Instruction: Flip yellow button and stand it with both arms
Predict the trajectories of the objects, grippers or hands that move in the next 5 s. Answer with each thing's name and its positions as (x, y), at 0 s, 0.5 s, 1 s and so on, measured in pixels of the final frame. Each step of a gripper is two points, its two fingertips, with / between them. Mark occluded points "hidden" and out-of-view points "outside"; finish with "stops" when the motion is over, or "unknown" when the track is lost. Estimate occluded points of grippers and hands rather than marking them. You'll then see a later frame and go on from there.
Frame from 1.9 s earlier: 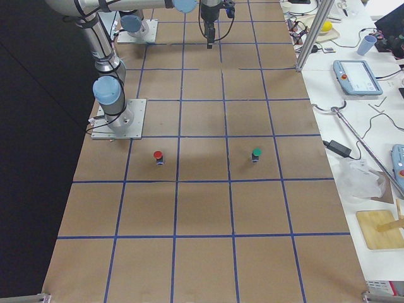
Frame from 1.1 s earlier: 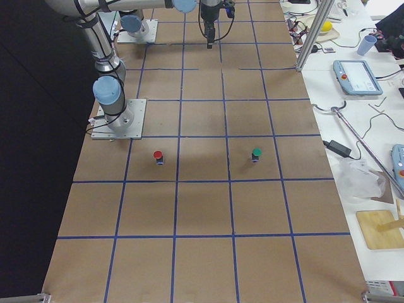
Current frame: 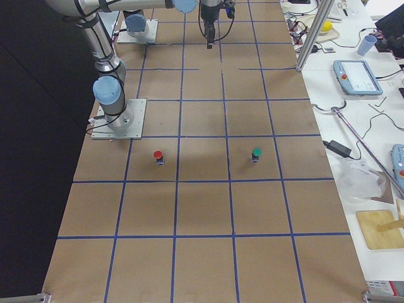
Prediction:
robot's left gripper: outside outside outside outside outside/(212, 5) (211, 1)/(210, 7) outside/(209, 5) (215, 1)/(208, 6) (214, 4)/(208, 7) (212, 4)/(209, 5) (216, 2)/(214, 2)

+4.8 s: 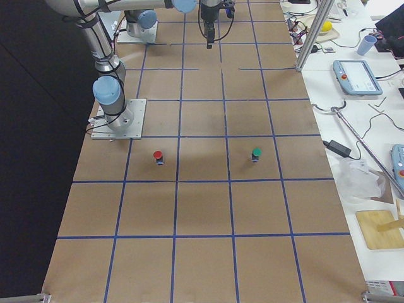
robot's left gripper: (214, 2)/(211, 3) (222, 2)/(220, 1) outside outside outside outside outside stops
robot's right gripper: (207, 36)/(209, 48) (207, 36)/(209, 48) (207, 36)/(209, 48) (208, 37)/(211, 50) (219, 39)/(218, 56) (223, 35)/(215, 56) (223, 14)/(213, 35) outside/(222, 19) outside/(220, 13) outside/(218, 12) outside/(219, 7)

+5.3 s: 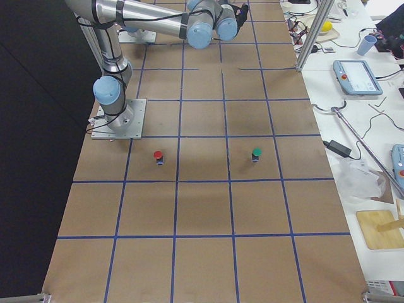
yellow push button: hidden hidden hidden hidden hidden (203, 71) (203, 99) (203, 119) (203, 134) (203, 148) (203, 152)
robot's left gripper: outside outside outside (222, 2)/outside (222, 8)/outside (224, 13)/(227, 10) (217, 3)/(219, 8) outside stops
robot's right gripper: outside/(220, 7) outside/(221, 2) outside/(221, 2) outside/(220, 5) (210, 22)/(210, 30) (202, 62)/(206, 68) (202, 97)/(208, 102) (198, 127)/(206, 129) (201, 138)/(209, 139) (200, 146)/(208, 148) (200, 151)/(208, 153)

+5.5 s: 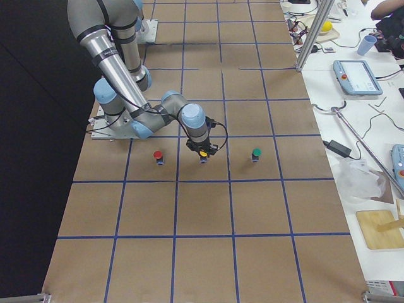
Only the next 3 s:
robot's right gripper: (201, 154)/(208, 156) (202, 153)/(210, 154) (198, 150)/(214, 154) (200, 137)/(218, 144) (211, 101)/(227, 113) (219, 58)/(226, 73) (215, 38)/(215, 51)

